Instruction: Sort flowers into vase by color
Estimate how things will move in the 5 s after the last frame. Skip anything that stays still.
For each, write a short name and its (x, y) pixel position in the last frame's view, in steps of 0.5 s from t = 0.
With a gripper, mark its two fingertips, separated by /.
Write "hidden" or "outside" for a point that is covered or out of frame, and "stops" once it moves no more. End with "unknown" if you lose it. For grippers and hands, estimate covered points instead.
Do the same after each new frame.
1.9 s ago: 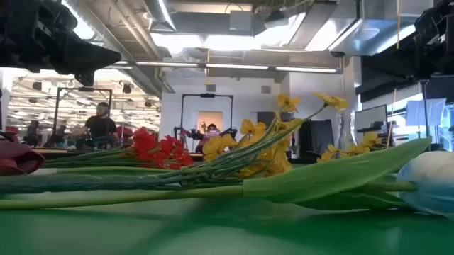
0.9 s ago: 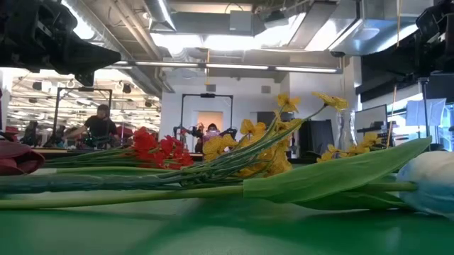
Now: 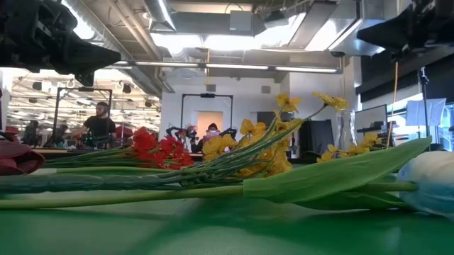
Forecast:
small yellow flower bunch: (365, 150) (365, 150) (365, 150) (365, 150) (365, 150) (365, 150) (365, 150) (367, 152) (368, 152) (355, 122) (338, 85)
robot's right gripper: (356, 34)/(356, 34) (354, 44)/(354, 44) (367, 63)/(364, 70) (365, 54)/(362, 63) (398, 95)/(396, 103) (429, 132)/(425, 135) (437, 164)/(434, 166) (435, 179)/(435, 179) (439, 181)/(438, 180) (411, 164)/(412, 164) (363, 119)/(364, 120)

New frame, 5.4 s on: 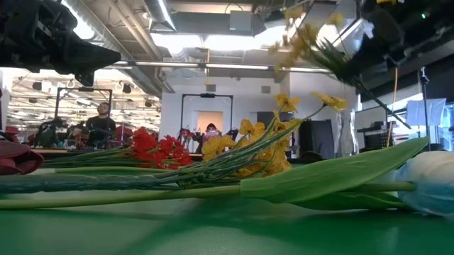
small yellow flower bunch: (325, 55) (323, 18) (333, 7) (334, 10) (332, 17) (331, 19) (330, 26) (327, 41) (328, 57) (330, 72) (331, 85)
robot's right gripper: (335, 74)/(335, 74) (331, 33)/(331, 34) (337, 2)/(337, 4) (332, 23)/(333, 24) (331, 32)/(331, 33) (330, 36)/(330, 37) (333, 32)/(333, 32) (326, 58)/(327, 58) (322, 72)/(322, 72) (328, 78)/(332, 79) (332, 79)/(340, 82)

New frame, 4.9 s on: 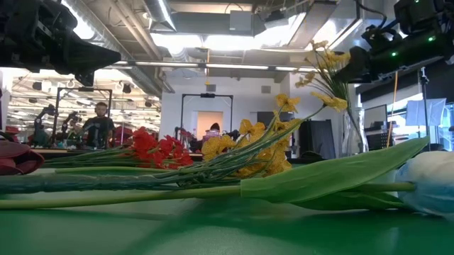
robot's left gripper: (119, 56)/(119, 56) (119, 56)/(119, 56) (119, 56)/(119, 56) (119, 56)/(119, 56) (119, 56)/(119, 56) (119, 56)/(119, 56) (119, 56)/(119, 56) (120, 57)/(120, 57) (120, 55)/(120, 55) (120, 44)/(120, 44) (130, 49)/(127, 43)
robot's right gripper: (330, 77)/(338, 79) (338, 69)/(345, 75) (348, 55)/(349, 67) (359, 26)/(353, 43) (356, 18)/(348, 36) (370, 53)/(361, 71) (384, 50)/(369, 71) (383, 52)/(368, 71) (383, 53)/(367, 70) (376, 55)/(363, 71) (376, 55)/(363, 71)

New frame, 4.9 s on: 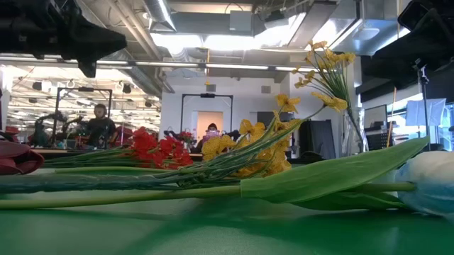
large yellow flower bunch: (210, 156) (210, 156) (210, 156) (210, 156) (210, 156) (212, 159) (223, 162) (240, 160) (257, 158) (267, 157) (273, 156)
robot's left gripper: (126, 43)/(125, 38) (140, 74)/(138, 67) (171, 45)/(166, 35) (176, 95)/(176, 78) (223, 141)/(232, 128) (218, 177)/(227, 168) (227, 187)/(235, 181) (254, 148)/(254, 148) (248, 8)/(248, 8) (231, 67)/(233, 59) (221, 165)/(229, 159)

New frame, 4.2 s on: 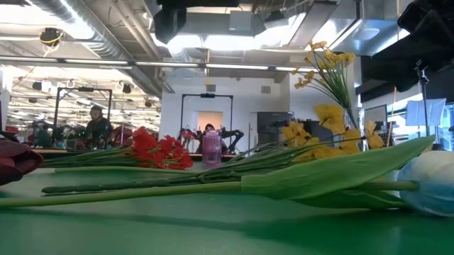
large yellow flower bunch: (264, 157) (270, 157) (275, 156) (281, 156) (312, 103) (312, 3) hidden hidden hidden (282, 1) (282, 1)
robot's left gripper: outside (224, 135)/(229, 124) (216, 181)/(224, 181) (217, 186)/(220, 188) (247, 116)/(248, 116) outside outside outside outside outside outside
robot's right gripper: (377, 57)/(364, 74) (376, 58)/(364, 74) (376, 58)/(364, 74) (376, 59)/(364, 75) (376, 57)/(364, 73) (376, 10)/(361, 31) (369, 17)/(357, 37) outside outside outside outside

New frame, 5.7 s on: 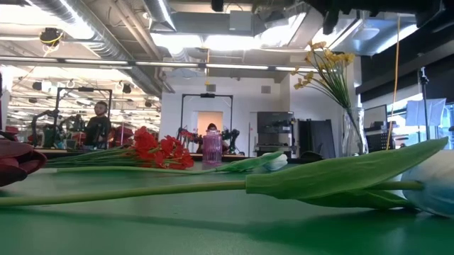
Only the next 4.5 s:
small yellow flower bunch: (331, 85) (331, 85) (331, 85) (331, 85) (331, 85) (331, 85) (331, 85) (333, 86) (337, 88) (340, 90)
large yellow flower bunch: (287, 1) (333, 1) (344, 8) (354, 15) (365, 21) (359, 22) (356, 23) (354, 29) (352, 41) (349, 52)
robot's left gripper: outside outside outside outside outside outside outside (240, 7)/outside stops
robot's right gripper: outside (332, 4)/(331, 6) (353, 19)/(353, 20) (355, 23)/(355, 24) (362, 35)/(363, 35) (358, 41)/(359, 41) (348, 39)/(348, 39) (352, 45)/(353, 45) (352, 52)/(353, 52) (349, 66)/(349, 66)

